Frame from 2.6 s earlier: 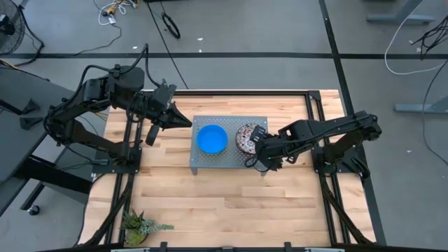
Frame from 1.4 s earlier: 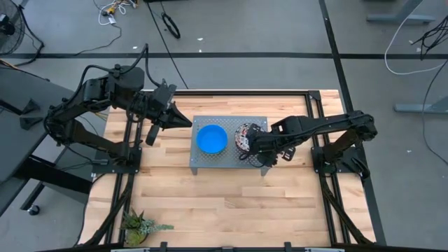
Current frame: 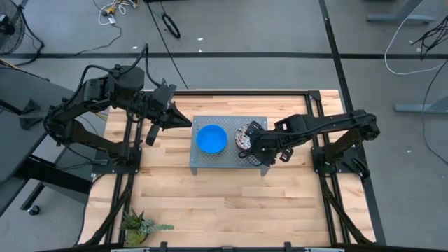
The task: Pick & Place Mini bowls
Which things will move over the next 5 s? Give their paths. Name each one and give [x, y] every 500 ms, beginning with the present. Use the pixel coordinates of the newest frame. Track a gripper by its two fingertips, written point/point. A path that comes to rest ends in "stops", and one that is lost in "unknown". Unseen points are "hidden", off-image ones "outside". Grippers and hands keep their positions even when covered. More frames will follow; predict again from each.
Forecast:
robot's left gripper: [192, 124]/[192, 125] [192, 124]/[192, 125] [192, 124]/[192, 125] [192, 124]/[192, 125] [192, 124]/[192, 125] [192, 124]/[192, 125] [192, 124]/[192, 125] [192, 124]/[192, 125] [192, 124]/[192, 125] [196, 115]/[196, 115] [206, 123]/[206, 123]
robot's right gripper: [263, 146]/[255, 141] [262, 149]/[255, 144] [260, 148]/[257, 145] [259, 147]/[258, 146] [260, 144]/[260, 144] [262, 146]/[262, 146] [263, 147]/[261, 145] [264, 148]/[259, 144] [266, 146]/[260, 139] [265, 147]/[263, 141] [267, 129]/[267, 128]

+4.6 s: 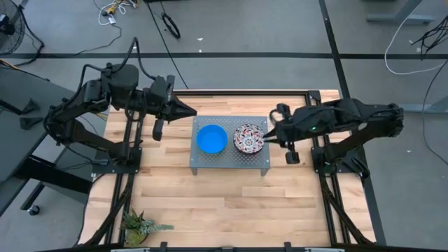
robot's left gripper: [197, 114]/[197, 114] [208, 126]/[208, 126] [206, 137]/[206, 137] [194, 137]/[194, 137] [186, 135]/[186, 135] [183, 135]/[183, 135] [182, 141]/[182, 141] stops
robot's right gripper: [264, 143]/[263, 139] [265, 129]/[265, 129] [266, 134]/[266, 134] [277, 133]/[277, 133] [277, 133]/[277, 133] [276, 132]/[276, 132] [275, 137]/[275, 137] [276, 138]/[276, 138] [275, 141]/[275, 141] stops

